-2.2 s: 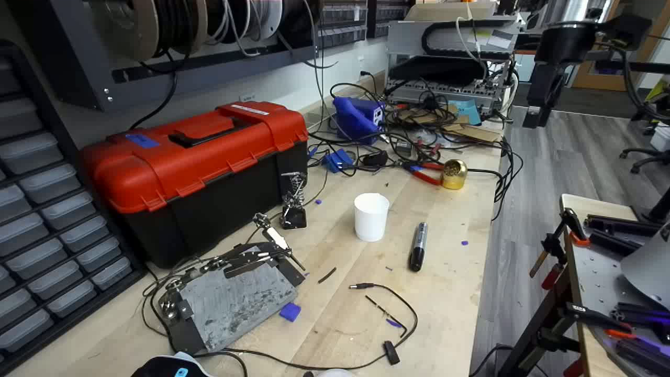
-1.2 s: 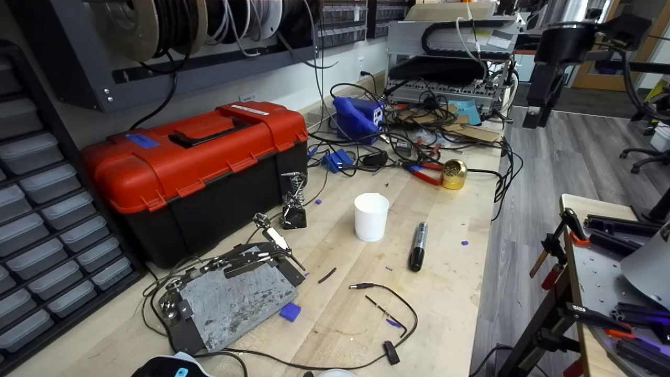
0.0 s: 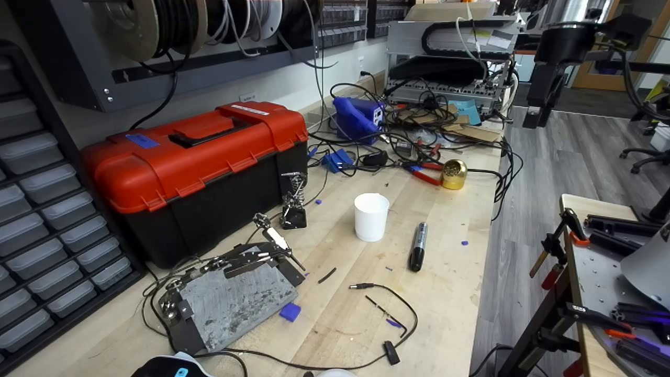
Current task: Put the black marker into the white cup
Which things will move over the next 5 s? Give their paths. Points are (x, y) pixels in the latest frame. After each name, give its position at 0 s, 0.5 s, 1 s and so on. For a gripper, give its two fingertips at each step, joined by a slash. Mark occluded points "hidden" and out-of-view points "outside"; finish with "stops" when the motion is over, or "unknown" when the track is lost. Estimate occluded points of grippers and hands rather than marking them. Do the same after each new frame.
gripper: (537, 126)/(528, 128) (537, 126)/(528, 128) (537, 126)/(528, 128) (537, 126)/(530, 128) (530, 134)/(536, 137) (515, 140)/(534, 145) (494, 145)/(523, 150) (473, 154)/(508, 158) (460, 161)/(503, 162) (460, 162)/(503, 163) (455, 166)/(499, 167)

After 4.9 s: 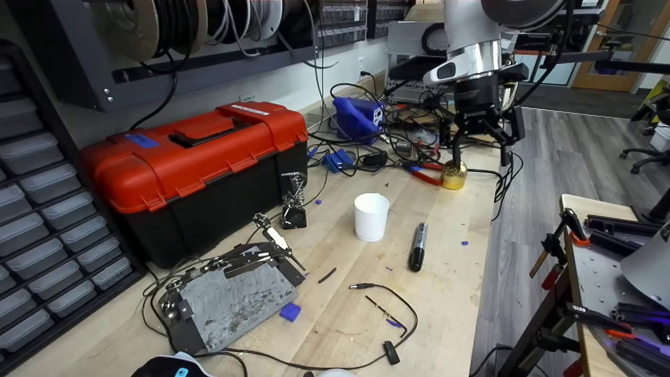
black and grey marker: (418, 247) (418, 247) (418, 247) (418, 247) (418, 247) (418, 247) (414, 245) (408, 243) (403, 236) (404, 216) (405, 196)
gripper: (459, 165)/(502, 165) (434, 169)/(477, 174) (411, 185)/(454, 194) (411, 199)/(453, 209) (414, 210)/(457, 219) (416, 224)/(459, 232) (408, 237)/(449, 246) (402, 235)/(423, 240) (402, 230)/(411, 233) (404, 220)/(413, 223) (404, 192)/(413, 195)

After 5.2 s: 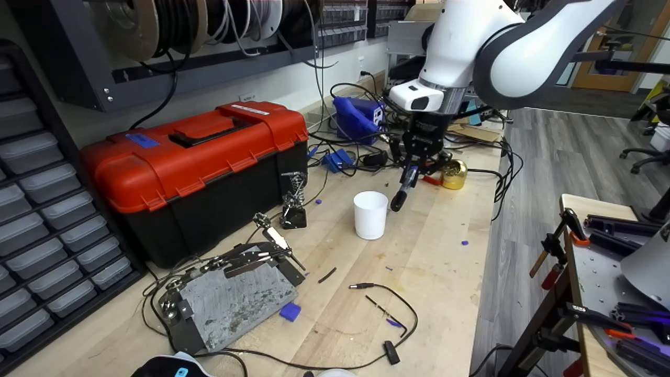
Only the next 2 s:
black and grey marker: (405, 188) (395, 175) (386, 165) (381, 177) (376, 189)
gripper: (403, 181)/(412, 184) (395, 165)/(404, 169) (384, 156)/(392, 160) (388, 171)/(397, 173) (377, 181)/(387, 183)

